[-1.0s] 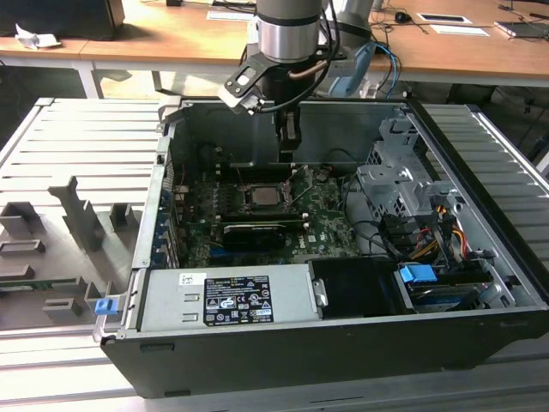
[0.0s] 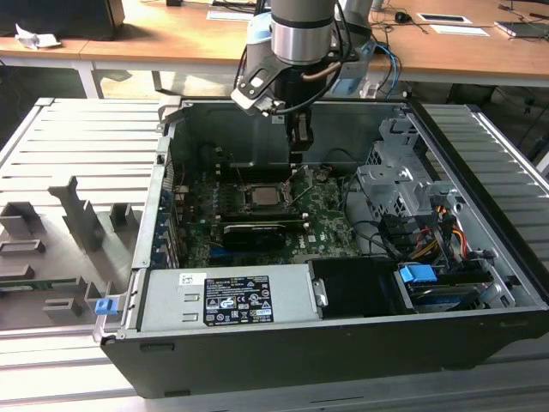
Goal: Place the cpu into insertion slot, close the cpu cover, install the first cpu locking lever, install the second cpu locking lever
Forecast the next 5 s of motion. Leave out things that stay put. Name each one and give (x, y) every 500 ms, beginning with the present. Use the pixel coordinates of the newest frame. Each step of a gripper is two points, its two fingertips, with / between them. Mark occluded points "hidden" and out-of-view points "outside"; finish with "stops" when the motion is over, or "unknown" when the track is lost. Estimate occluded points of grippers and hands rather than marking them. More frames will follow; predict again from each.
gripper: (295, 164)/(295, 163) (298, 165)/(298, 164) (300, 166)/(300, 165) (302, 166)/(302, 166) (303, 166)/(303, 166) (310, 167)/(310, 166) (322, 174)/(322, 173) (319, 178)/(319, 177) (318, 178)/(318, 177) stops

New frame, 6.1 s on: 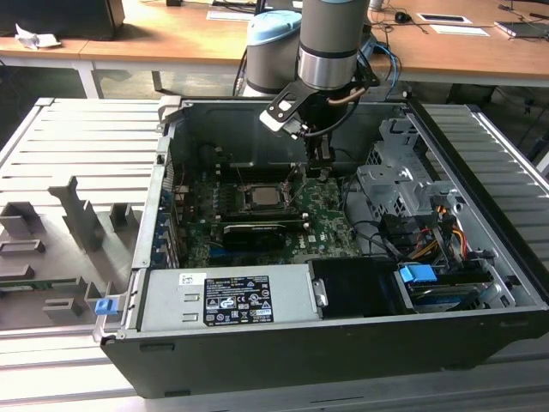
metal CPU socket cover: (295, 184) (295, 184) (294, 184) (292, 183) (290, 183) (288, 182) (286, 182) (272, 190) (266, 196) stops
gripper: (313, 178)/(313, 178) (313, 178)/(312, 178) (312, 178)/(312, 178) (311, 177)/(311, 177) (307, 177)/(307, 177) (301, 177)/(301, 177) (295, 178)/(295, 177) (284, 178)/(284, 178) (277, 183)/(277, 183) (272, 185)/(272, 185) (269, 185)/(269, 185)

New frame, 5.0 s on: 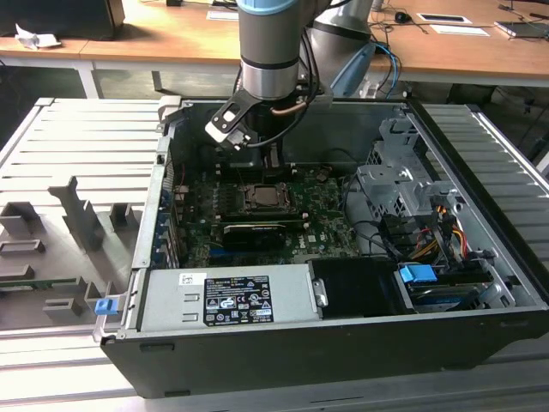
gripper: (269, 185)/(269, 185) (268, 185)/(268, 185) (268, 184)/(268, 184) (268, 184)/(268, 184) (268, 182)/(268, 182) (268, 181)/(268, 181) (268, 180)/(268, 180) (269, 176)/(269, 176) (269, 170)/(269, 170) stops

